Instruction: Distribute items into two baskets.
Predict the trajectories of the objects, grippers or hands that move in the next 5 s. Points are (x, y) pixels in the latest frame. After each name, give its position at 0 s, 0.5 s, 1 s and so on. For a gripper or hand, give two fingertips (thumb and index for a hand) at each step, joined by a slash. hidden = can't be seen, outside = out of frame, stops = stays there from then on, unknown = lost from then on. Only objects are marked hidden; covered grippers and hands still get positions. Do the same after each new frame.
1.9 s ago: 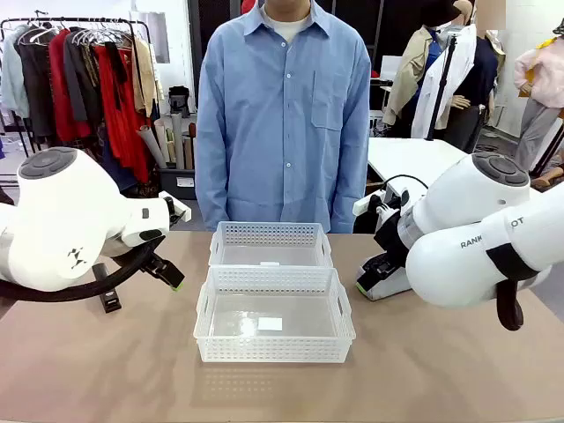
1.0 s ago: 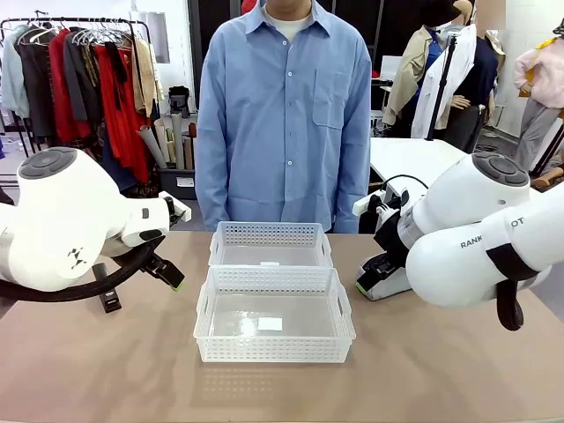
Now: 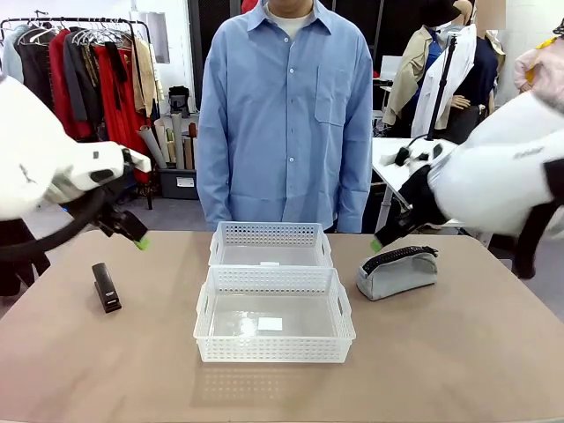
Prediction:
hand on the right: outside (345, 244)/(351, 255) (344, 241)/(349, 252) (342, 232)/(344, 241) (344, 221)/(348, 230) (352, 213)/(369, 226) (357, 209)/(386, 226) (349, 211)/(382, 227) (346, 210)/(379, 226) (347, 210)/(380, 225) (350, 209)/(383, 225)
robot's left gripper: (144, 245)/(114, 233) (103, 217)/(79, 210) (72, 185)/(50, 185) (49, 169)/(31, 171) (41, 168)/(26, 169) stops
robot's right gripper: (402, 235)/(374, 248) (449, 214)/(429, 222) (497, 206)/(482, 206) (528, 189)/(516, 187) (539, 188)/(529, 185) (540, 188)/(530, 185) (541, 190)/(530, 187) (541, 190)/(530, 187) (541, 190)/(531, 187) (535, 191)/(524, 188) (492, 197)/(482, 196)

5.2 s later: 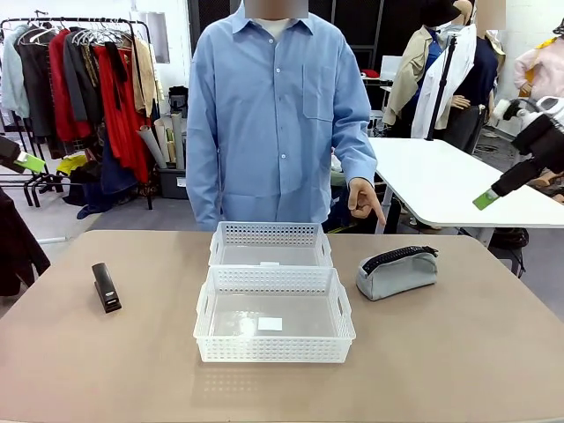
hand on the right: (352, 208)/(384, 225) (354, 208)/(386, 226) (352, 208)/(384, 225) (352, 209)/(383, 226) (352, 210)/(383, 227) (352, 212)/(382, 229) (350, 214)/(378, 233) (345, 223)/(362, 238) (339, 235)/(346, 242) (338, 242)/(344, 251) (337, 243)/(343, 253)
robot's right gripper: (483, 203)/(476, 206) (462, 209)/(471, 224) (439, 214)/(454, 231) (425, 222)/(443, 238) (410, 229)/(430, 246) (401, 232)/(420, 249) (396, 237)/(414, 256) (399, 251)/(417, 269) (399, 262)/(417, 280) (390, 266)/(408, 284) (389, 273)/(401, 285)

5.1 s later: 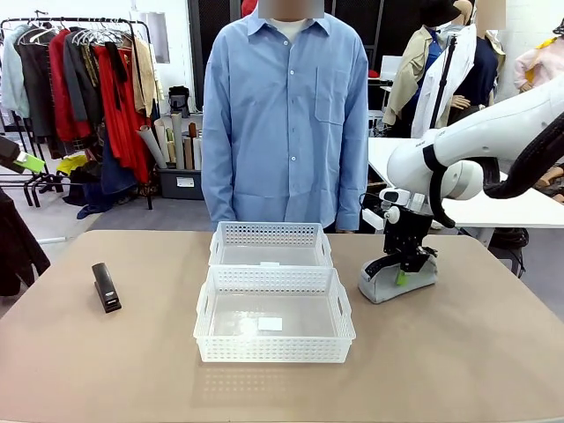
grey zippered pencil pouch: (397, 276) (402, 278) (405, 278) (415, 246) (430, 202) (450, 180) stops
hand on the left: outside outside outside outside outside (251, 221)/(244, 228) (260, 217)/(255, 224) (269, 212)/(267, 219) (295, 118)/(299, 109) (286, 167)/(293, 164) (267, 191)/(285, 180)
hand on the right: (337, 243)/(343, 253) (336, 243)/(342, 253) (335, 243)/(341, 253) (334, 244)/(340, 254) outside outside outside outside (332, 244)/(338, 253) (330, 243)/(336, 252) (325, 243)/(331, 253)
robot's right gripper: (390, 275)/(400, 284) (397, 282)/(399, 283) (400, 282)/(401, 283) (407, 251)/(408, 252) (422, 205)/(423, 206) (440, 185)/(441, 186) stops

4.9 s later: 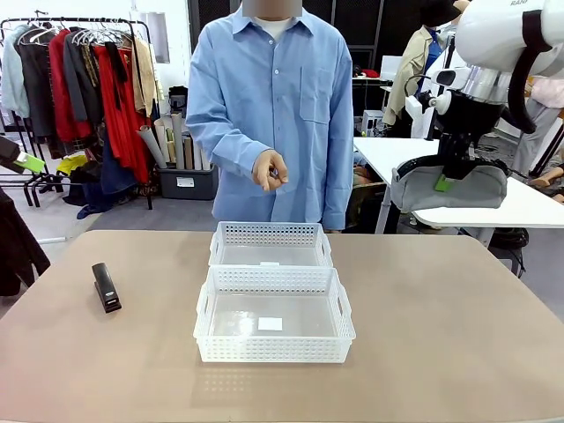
grey zippered pencil pouch: (449, 183) (449, 184) (443, 187) (416, 190) (389, 195) (370, 199) (350, 206) (390, 189) (417, 190) (436, 197) (444, 199)
hand on the left: (267, 190)/(285, 181) (265, 192)/(283, 180) (267, 194)/(284, 182) (269, 195)/(285, 182) (273, 199)/(289, 186) (284, 184)/(292, 179) (310, 75)/(293, 42) (311, 68)/(290, 31) (307, 79)/(287, 44) (304, 86)/(285, 54) (307, 90)/(289, 58)
robot's right gripper: (439, 189)/(440, 190) (439, 189)/(440, 190) (435, 195)/(436, 196) (409, 195)/(410, 196) (383, 200)/(383, 201) (363, 203)/(363, 204) (341, 211)/(342, 212) (377, 193)/(377, 194) (433, 202)/(433, 203) stops

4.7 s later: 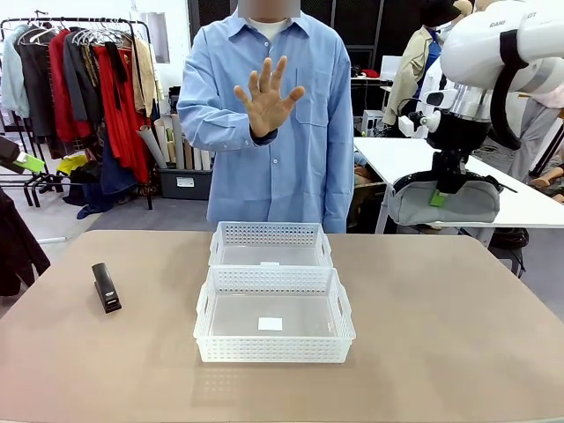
hand on the left: (303, 89)/(284, 57) (309, 90)/(292, 59) (316, 92)/(300, 61) (314, 96)/(298, 65) (312, 100)/(296, 70) (310, 102)/(295, 72) (307, 103)/(293, 75) (298, 142)/(281, 131) (286, 207)/(264, 225) (284, 208)/(263, 230) (282, 210)/(262, 236)

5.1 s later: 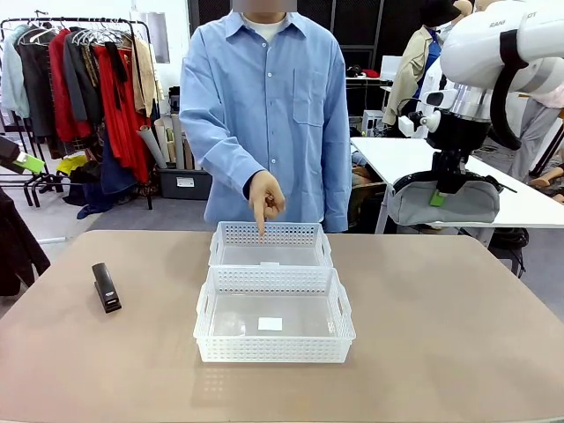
grey zippered pencil pouch: (444, 199) (435, 212) (426, 224) (415, 236) (398, 245) (375, 254) (347, 261) (317, 265) (294, 272) (285, 283) (284, 296)
robot's right gripper: (434, 205)/(435, 206) (428, 212)/(428, 213) (420, 229)/(421, 230) (406, 241)/(407, 243) (391, 250)/(391, 252) (365, 260)/(366, 262) (338, 267)/(338, 269) (311, 272)/(311, 274) (280, 278)/(281, 280) (277, 285)/(277, 287) (276, 303)/(276, 305)

